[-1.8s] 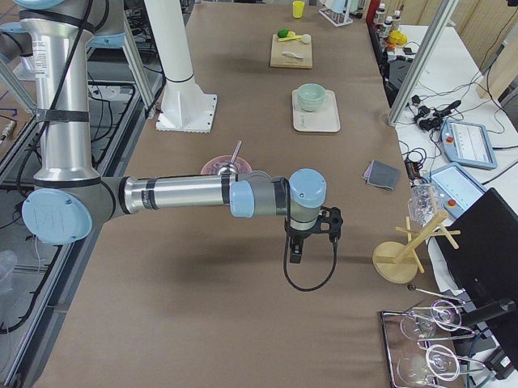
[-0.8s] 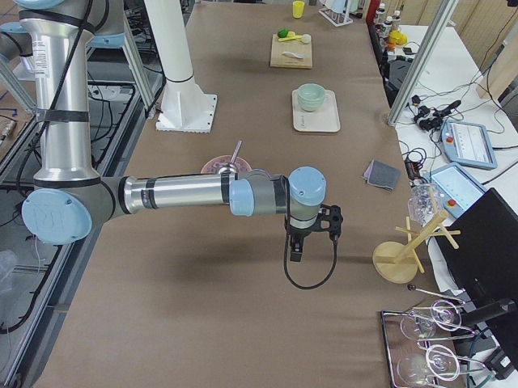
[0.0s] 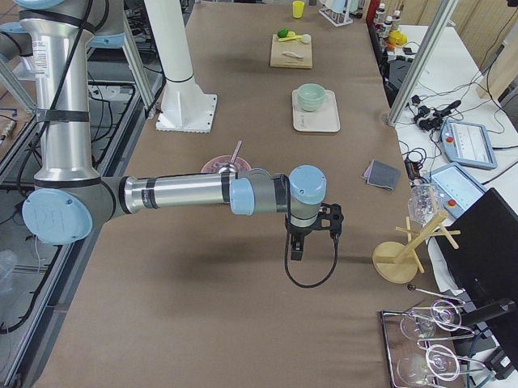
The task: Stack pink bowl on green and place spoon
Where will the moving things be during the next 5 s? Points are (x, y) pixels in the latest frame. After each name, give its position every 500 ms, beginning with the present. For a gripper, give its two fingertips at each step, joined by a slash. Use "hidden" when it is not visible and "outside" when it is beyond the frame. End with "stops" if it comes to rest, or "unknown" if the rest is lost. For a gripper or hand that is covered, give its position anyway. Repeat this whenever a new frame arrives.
robot's left gripper: outside outside outside outside outside outside outside outside/(305, 3) (310, 9)/(305, 15) (308, 20)/(304, 26) (307, 27)/(302, 33)
robot's right gripper: (297, 227)/(295, 254) (297, 227)/(296, 254) (298, 227)/(297, 255) (297, 228)/(296, 256) (298, 228)/(297, 255) (299, 226)/(298, 254) (305, 219)/(306, 247) (309, 213)/(312, 240) (314, 206)/(322, 232) (314, 190)/(319, 214) (311, 178)/(316, 200)

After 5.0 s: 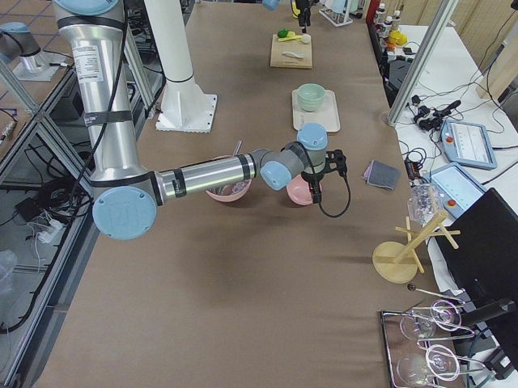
small pink bowl: (304, 190) (304, 190) (304, 190) (308, 187) hidden hidden hidden hidden hidden hidden (325, 117)
robot's left gripper: (307, 27)/(303, 33) (308, 26)/(305, 33) (308, 26)/(304, 33) (307, 27)/(304, 33) (305, 31)/(301, 37) (295, 40)/(291, 47) (289, 47)/(285, 53) (291, 50)/(287, 56) (290, 54)/(289, 56) (289, 54)/(289, 55) (292, 49)/(291, 50)
robot's right gripper: (310, 179)/(315, 200) (303, 190)/(308, 210) (299, 196)/(303, 211) (307, 200)/(307, 201) (319, 177)/(319, 178) (327, 157)/(327, 158) (329, 148)/(329, 149) (329, 146)/(329, 147) (329, 146)/(329, 147) (329, 142)/(329, 143) (326, 125)/(325, 126)

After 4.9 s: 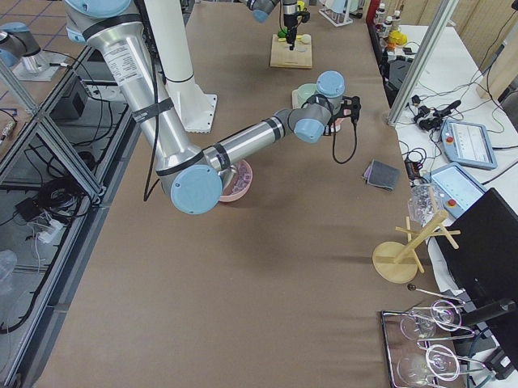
small pink bowl: (326, 120) (321, 101) (316, 88) (312, 82) (311, 87) (311, 89) stops
robot's left gripper: (291, 50)/(290, 51) (296, 48)/(295, 49) (297, 49)/(296, 49) (297, 49)/(297, 50) (297, 49)/(297, 50) (297, 49)/(297, 50) (297, 49)/(296, 50) (297, 49)/(296, 50) (298, 49)/(297, 50) (303, 53)/(303, 53) (300, 65)/(301, 65)
robot's right gripper: (327, 128)/(327, 129) (320, 111)/(320, 112) (315, 96)/(315, 97) (311, 92)/(311, 93) (311, 94)/(311, 95) (310, 95)/(310, 96) (310, 95)/(310, 96) (310, 94)/(310, 98) (311, 85)/(309, 101) (319, 89)/(317, 106) (327, 108)/(327, 126)

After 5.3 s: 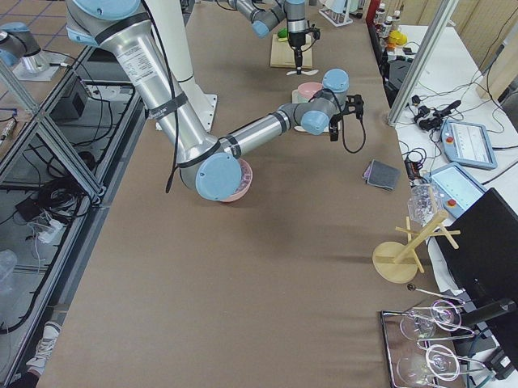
white spoon: (303, 73) (303, 81) (303, 89) stops
robot's left gripper: (298, 74)/(298, 75) (299, 83)/(299, 84) (302, 83)/(303, 86) (307, 68)/(306, 75) (311, 44)/(310, 51) (306, 19)/(306, 28) outside/(298, 6) outside/(292, 0) outside stops
robot's right gripper: (330, 120)/(333, 139) (334, 130)/(337, 149) (334, 135)/(339, 154) (339, 152)/(347, 172) (339, 195)/(348, 217) (329, 236)/(339, 261) (314, 269)/(322, 298) (321, 246)/(326, 275) (323, 232)/(324, 260) stops

